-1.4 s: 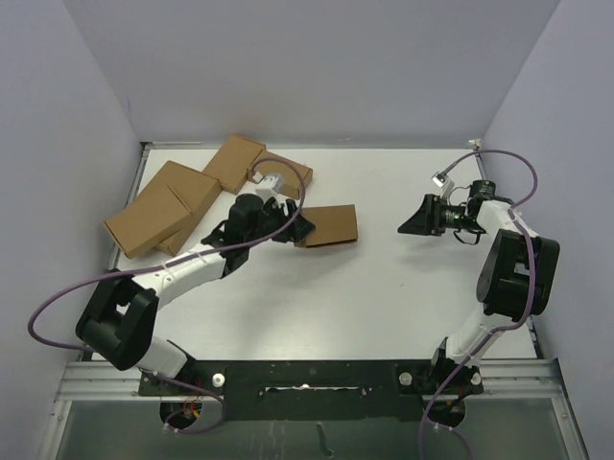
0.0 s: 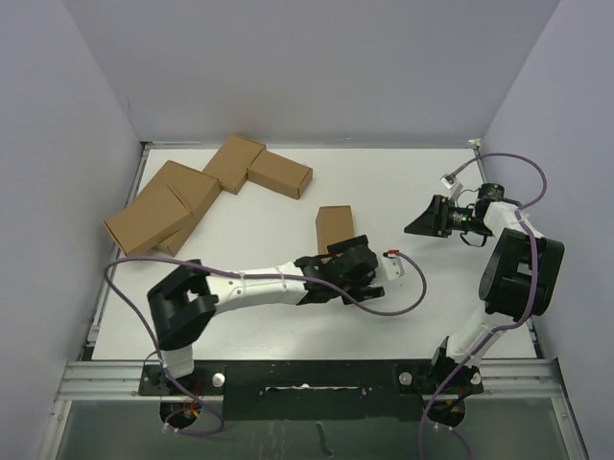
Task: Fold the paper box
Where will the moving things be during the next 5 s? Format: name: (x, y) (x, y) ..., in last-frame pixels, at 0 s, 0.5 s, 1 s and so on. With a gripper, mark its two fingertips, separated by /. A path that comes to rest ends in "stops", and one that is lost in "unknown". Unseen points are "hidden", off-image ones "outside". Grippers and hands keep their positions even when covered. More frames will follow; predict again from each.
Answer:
small brown cardboard box: (336, 236) (339, 237) (342, 237) (347, 237) (351, 237) (352, 235) (353, 233) (359, 224) (367, 216) (371, 212) (371, 212)
robot's left gripper: (345, 249)/(356, 283) (292, 228)/(295, 229) (307, 236)/(310, 236) (325, 236)/(329, 236) (297, 242)/(308, 244) (271, 251)/(289, 256) (265, 255)/(284, 260) (263, 255)/(283, 259) (266, 258)/(284, 262) (267, 234)/(286, 234) (252, 165)/(278, 168)
robot's right gripper: (405, 230)/(412, 231) (381, 242)/(381, 242) (363, 240)/(364, 240) (367, 239)/(368, 238) (383, 222)/(386, 218) (339, 271)/(338, 264) (326, 284)/(324, 279) (363, 260)/(363, 257) (394, 242)/(396, 238) (400, 221)/(416, 197) (421, 164)/(455, 135)

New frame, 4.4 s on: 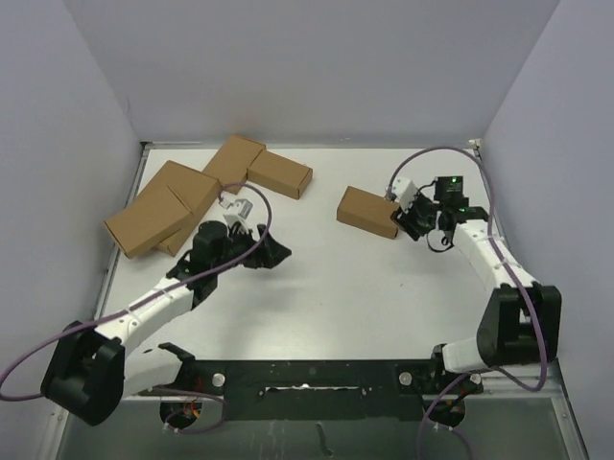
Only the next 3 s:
robot's left gripper: (270, 248)/(290, 250) (255, 172)/(280, 174) (244, 152)/(273, 159) (237, 155)/(266, 160) (237, 157)/(265, 163) (238, 161)/(266, 166) (239, 163)/(266, 167)
robot's right gripper: (400, 228)/(409, 214) (419, 171)/(451, 140) (429, 151)/(467, 137) (434, 154)/(472, 142) (439, 154)/(477, 143) stops

